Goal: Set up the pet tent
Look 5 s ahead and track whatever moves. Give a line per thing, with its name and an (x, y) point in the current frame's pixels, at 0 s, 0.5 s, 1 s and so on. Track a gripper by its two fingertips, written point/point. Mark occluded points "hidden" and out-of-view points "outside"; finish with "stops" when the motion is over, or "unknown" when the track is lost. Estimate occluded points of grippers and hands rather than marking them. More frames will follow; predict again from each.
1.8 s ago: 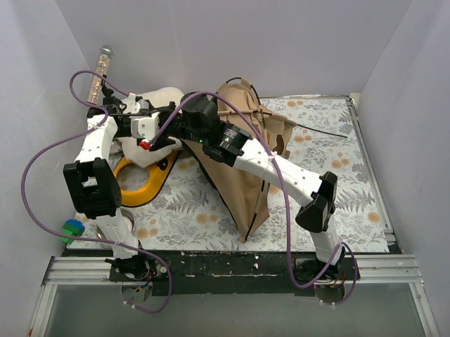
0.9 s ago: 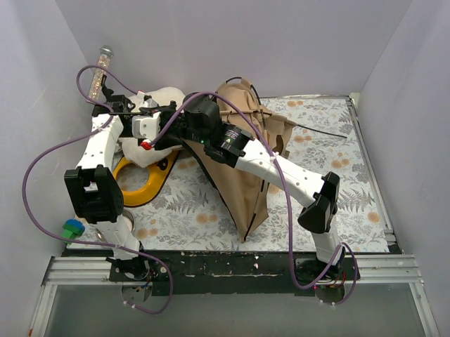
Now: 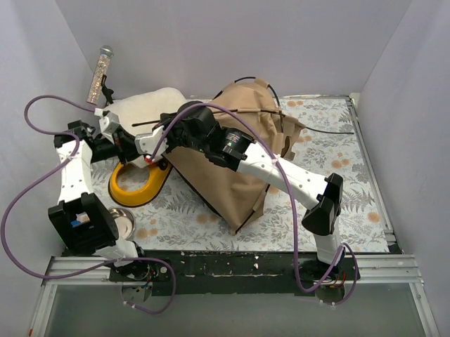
robot's left gripper: (152, 145)/(153, 146) (141, 146)/(141, 147) (140, 147)/(141, 148) (140, 147)/(141, 148) (140, 146)/(141, 147) (140, 146)/(140, 147) (140, 146)/(140, 147) (140, 147)/(140, 148) (140, 147)/(140, 148) (140, 147)/(141, 148) (146, 148)/(146, 150)
robot's right gripper: (162, 116)/(162, 116) (161, 121)/(161, 121) (165, 128)/(165, 128) (164, 126)/(164, 126) (164, 126)/(164, 126) (165, 126)/(165, 126) (166, 126)/(166, 126) (166, 127)/(166, 127) (165, 128)/(165, 128) stops

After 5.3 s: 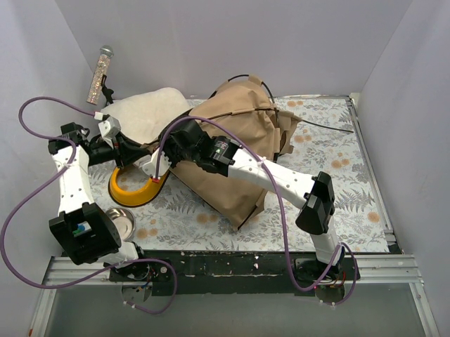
tan fabric pet tent with black poles: (229, 149) (233, 157) (236, 161) (236, 161) (236, 161) (236, 161) (234, 162) (229, 136) (272, 80) (288, 84) (292, 112)
robot's left gripper: (149, 148)/(150, 151) (158, 147)/(159, 152) (132, 130)/(139, 139) (124, 113)/(135, 118) (141, 112)/(155, 123) (147, 110)/(161, 122) (142, 104)/(157, 113) (134, 77)/(151, 87) (138, 85)/(154, 96) (143, 92)/(158, 103) (148, 115)/(162, 121)
robot's right gripper: (163, 135)/(163, 135) (165, 155)/(165, 155) (178, 168)/(164, 151) (198, 182)/(184, 160) (274, 111)/(281, 87) (290, 129)/(291, 109) (286, 126)/(286, 126) (310, 120)/(310, 120) (308, 104)/(308, 104) (309, 107)/(309, 107) (274, 127)/(289, 138)

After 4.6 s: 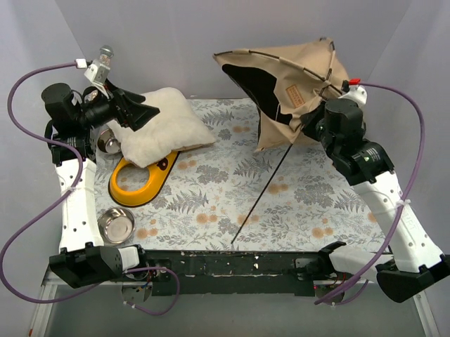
tan fabric pet tent with black poles: (290, 91) (293, 120) (294, 128) (294, 128) (294, 128) (293, 128) (293, 129) (291, 127) (292, 119) (291, 114) (288, 113)
robot's left gripper: (145, 97)/(159, 108) (147, 117)/(162, 122) (148, 128)/(163, 124) (183, 181)/(191, 182) (205, 191)/(213, 198) (202, 177)/(211, 184) (200, 177)/(209, 184) (205, 192)/(211, 204) (220, 216)/(221, 226) (220, 213)/(221, 221) (215, 204)/(217, 215)
robot's right gripper: (304, 117)/(304, 117) (263, 128)/(281, 137) (266, 165)/(275, 144) (272, 182)/(281, 162) (265, 183)/(272, 163) (254, 204)/(264, 196) (243, 214)/(249, 208) (235, 187)/(235, 187) (232, 174)/(232, 174) stops

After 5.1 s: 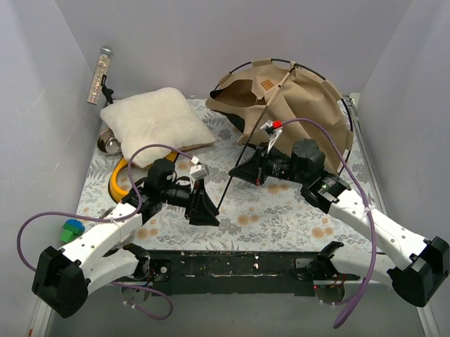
tan fabric pet tent with black poles: (287, 112) (284, 104) (278, 100) (270, 99) (266, 93) (252, 87) (253, 90) (263, 86) (267, 88) (268, 92) (269, 96)
robot's left gripper: (219, 213)/(220, 222) (227, 207)/(227, 208) (233, 196)/(233, 197) (224, 175)/(229, 191) (216, 138)/(231, 153) (228, 112)/(241, 128) (228, 111)/(242, 125) (232, 116)/(241, 124) (239, 113)/(252, 126) (246, 114)/(247, 115) (246, 139)/(247, 141)
robot's right gripper: (230, 171)/(230, 171) (227, 166)/(230, 162) (221, 183)/(222, 180) (222, 181)/(222, 181) (225, 182)/(225, 182) (226, 182)/(226, 182) (227, 181)/(227, 181) (229, 181)/(229, 181) (230, 179)/(230, 179) (232, 176)/(232, 176) (235, 160)/(235, 160)

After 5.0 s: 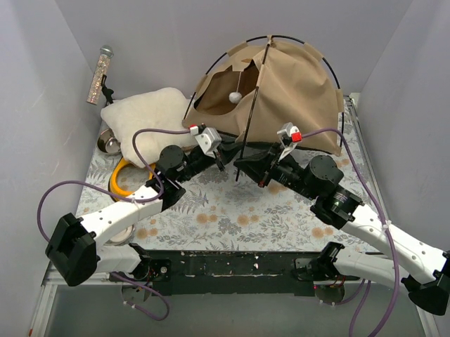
tan fabric pet tent with black poles: (269, 96) (283, 104) (297, 112) (306, 117) (303, 115) (302, 115) (303, 115) (304, 116) stops
robot's left gripper: (246, 141)/(247, 142) (244, 160)/(245, 161) (241, 164)/(241, 166) (238, 167)/(239, 168) (238, 167)/(238, 168) (237, 167)/(238, 168) (238, 169)/(239, 170) (240, 170)/(241, 171) stops
robot's right gripper: (236, 159)/(236, 159) (242, 137)/(242, 137) (241, 133)/(241, 133) (239, 134)/(239, 134) (239, 132)/(239, 132) (238, 131)/(238, 131) (238, 133)/(238, 133) (239, 134)/(239, 134) (241, 133)/(241, 133) (242, 134)/(242, 134) (244, 135)/(244, 135)

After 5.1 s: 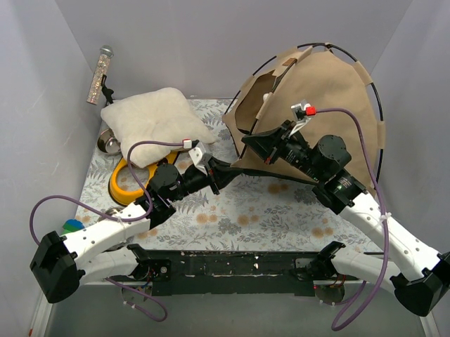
tan fabric pet tent with black poles: (308, 117) (309, 117) (311, 116) (311, 115) (311, 116) (310, 116) (309, 115) (295, 120) (285, 133) (281, 145) (281, 145)
robot's left gripper: (243, 168)/(243, 170) (246, 169)/(246, 170) (246, 167)/(247, 168) (248, 166)/(249, 168) (249, 167)/(250, 168) (251, 170)/(251, 171) (253, 169)/(253, 170) (233, 159)/(244, 182) (197, 148)/(216, 160) (206, 130)/(224, 141) (221, 102)/(234, 117)
robot's right gripper: (245, 135)/(245, 135) (246, 136)/(246, 136) (249, 135)/(249, 135) (248, 135)/(248, 135) (248, 140)/(248, 140) (250, 142)/(250, 142) (249, 143)/(249, 143) (246, 159)/(246, 159) (249, 194)/(253, 185) (286, 161)/(303, 154) (265, 149)/(282, 140)

